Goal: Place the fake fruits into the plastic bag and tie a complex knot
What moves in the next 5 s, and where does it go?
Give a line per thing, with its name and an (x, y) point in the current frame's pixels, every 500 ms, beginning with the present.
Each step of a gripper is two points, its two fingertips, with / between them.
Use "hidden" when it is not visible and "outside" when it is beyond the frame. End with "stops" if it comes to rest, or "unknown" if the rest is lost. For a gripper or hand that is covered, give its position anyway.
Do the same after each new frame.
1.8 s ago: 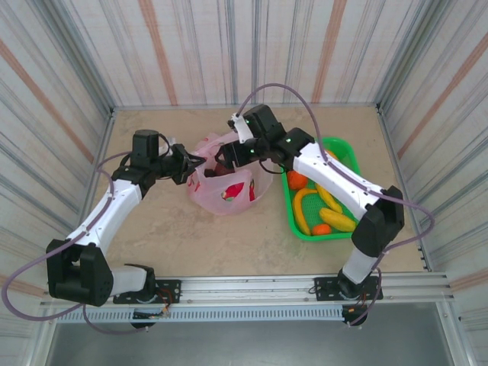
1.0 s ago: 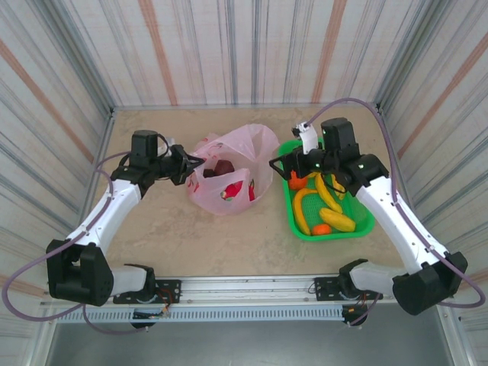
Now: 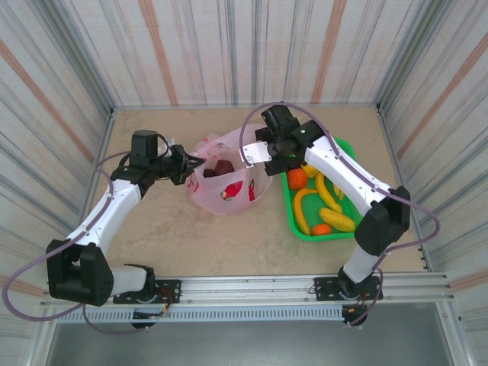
pink plastic bag: (232, 169) (231, 170) (229, 169) (228, 168) (229, 167) (229, 167) (230, 167) (230, 167) (230, 154) (221, 157) (239, 169)
dark red fake fruit: (223, 169) (223, 169) (223, 169) (223, 169) hidden hidden hidden hidden (225, 162) hidden (242, 177)
robot's left gripper: (203, 162)/(203, 162) (203, 162)/(203, 162) (192, 166)/(196, 155) (169, 161)/(179, 149) (215, 183)/(236, 195) (233, 168)/(258, 188) (231, 163)/(253, 178) (244, 170)/(244, 170) (209, 141)/(209, 141) (157, 101)/(157, 101) (202, 134)/(202, 134)
robot's right gripper: (267, 168)/(259, 142) (258, 161)/(257, 158) (257, 149)/(257, 149) (249, 144)/(249, 144) (248, 137)/(248, 137) (252, 139)/(252, 139) (253, 141)/(253, 141) (254, 139)/(254, 139) (252, 114)/(252, 114) (266, 84)/(266, 84) (287, 123)/(287, 123)

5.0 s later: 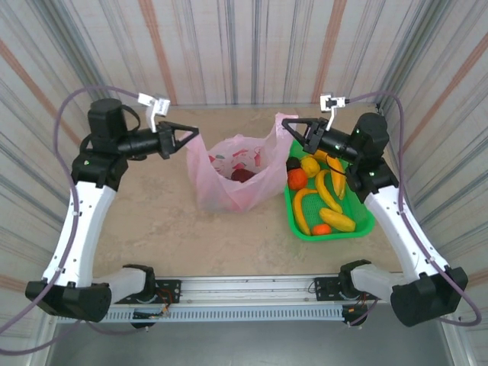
pink plastic bag: (239, 169) (255, 168) (252, 169) (250, 170) (243, 172) (239, 176) stops
dark red fake fruit: (242, 177) (255, 174) (255, 177) (254, 179) (250, 180) (246, 180) stops
robot's left gripper: (196, 131)/(196, 131) (213, 132)/(213, 132) (211, 131)/(211, 131) (206, 130)/(206, 130) (209, 130)/(209, 130) (212, 137)/(212, 137) (216, 139)/(216, 139) (211, 132)/(213, 139) (180, 145)/(195, 161) (203, 148)/(213, 161) (214, 156)/(217, 161)
robot's right gripper: (284, 121)/(284, 121) (316, 122)/(316, 122) (315, 125)/(317, 125) (320, 138)/(334, 131) (260, 192)/(261, 176) (227, 162)/(231, 147) (210, 157)/(210, 145) (205, 151)/(205, 150) (207, 148)/(207, 148) (204, 146)/(204, 146) (205, 141)/(205, 140)

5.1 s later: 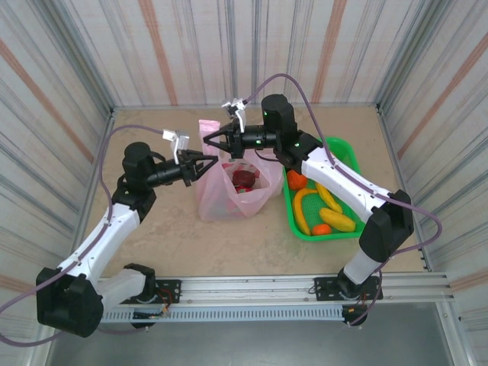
robot's left gripper: (215, 157)/(217, 159) (218, 160)/(218, 160) (219, 161)/(220, 162) (215, 144)/(219, 149) (217, 147)/(217, 147) (220, 163)/(221, 164) (221, 171)/(221, 171) (221, 172)/(221, 172) (221, 173)/(221, 173) (218, 172)/(219, 173) (196, 158)/(205, 167)
robot's right gripper: (205, 140)/(205, 140) (208, 136)/(211, 130) (204, 131)/(204, 131) (204, 131)/(204, 131) (204, 131)/(204, 131) (204, 122)/(204, 122) (211, 119)/(212, 119) (243, 131)/(252, 118) (240, 161)/(247, 152) (248, 152)/(248, 152) (259, 145)/(259, 145)

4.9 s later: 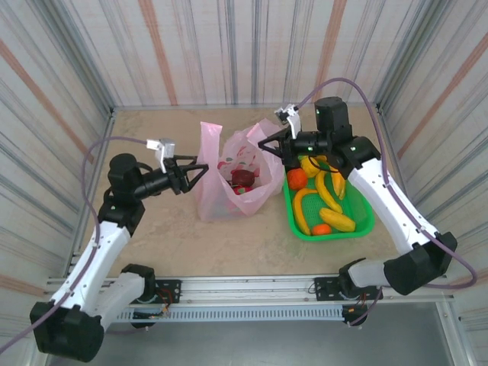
pink plastic bag: (239, 172) (240, 172) (240, 172) (239, 172) (239, 172) (238, 173) (235, 175) (233, 177) stops
robot's left gripper: (199, 160)/(207, 167) (208, 168)/(215, 180) (241, 147)/(250, 159) (252, 130)/(261, 141) (263, 134)/(264, 136) (257, 130)/(257, 130) (253, 126)/(253, 126) (250, 124)/(250, 124) (235, 113)/(235, 113) (221, 118)/(227, 126) (217, 150)/(224, 163)
robot's right gripper: (259, 145)/(259, 145) (262, 147)/(262, 147) (264, 151)/(264, 151) (265, 152)/(265, 152) (265, 151)/(265, 151) (268, 154)/(271, 149) (270, 149)/(276, 121) (247, 144)/(247, 128) (240, 161)/(239, 157) (245, 151)/(245, 151) (249, 148)/(249, 148)

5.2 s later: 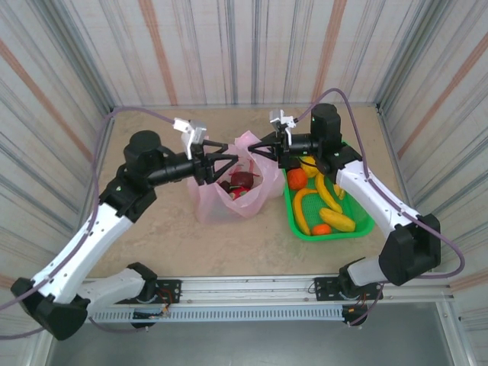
robot's left gripper: (227, 148)/(236, 158) (234, 137)/(244, 145) (242, 140)/(242, 140) (240, 141)/(240, 141) (232, 137)/(232, 137) (232, 137)/(232, 137) (232, 138)/(232, 138) (199, 123)/(208, 140) (170, 171)/(192, 185) (199, 167)/(214, 178) (208, 165)/(216, 174)
robot's right gripper: (249, 149)/(249, 148) (247, 152)/(247, 151) (246, 159)/(246, 148) (242, 159)/(238, 140) (233, 167)/(232, 164) (236, 176)/(236, 175) (237, 174)/(237, 174) (243, 171)/(243, 171) (246, 168)/(246, 168) stops

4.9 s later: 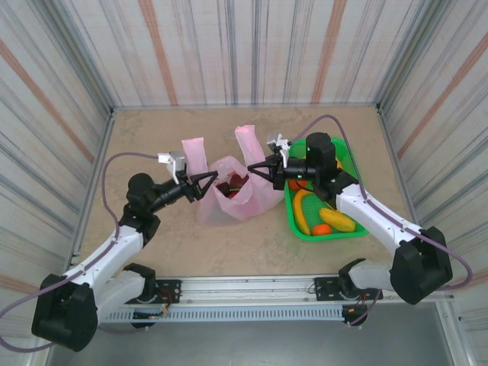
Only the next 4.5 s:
pink plastic bag: (234, 181) (233, 181) (234, 184) (236, 188) (240, 193) (243, 198) (240, 200) (237, 203) (236, 201) (234, 198)
robot's left gripper: (207, 164)/(217, 173) (200, 165)/(208, 173) (204, 174)/(204, 174) (203, 178)/(203, 178) (203, 179)/(203, 179) (214, 192)/(214, 192) (229, 201)/(229, 201) (236, 200)/(236, 200) stops
robot's right gripper: (248, 168)/(248, 168) (249, 168)/(249, 167) (255, 165)/(255, 165) (276, 166)/(276, 166) (282, 168)/(282, 168) (273, 178)/(273, 178) (256, 181)/(256, 181) (251, 185)/(251, 185) (251, 193)/(251, 182) (249, 191)/(248, 179)

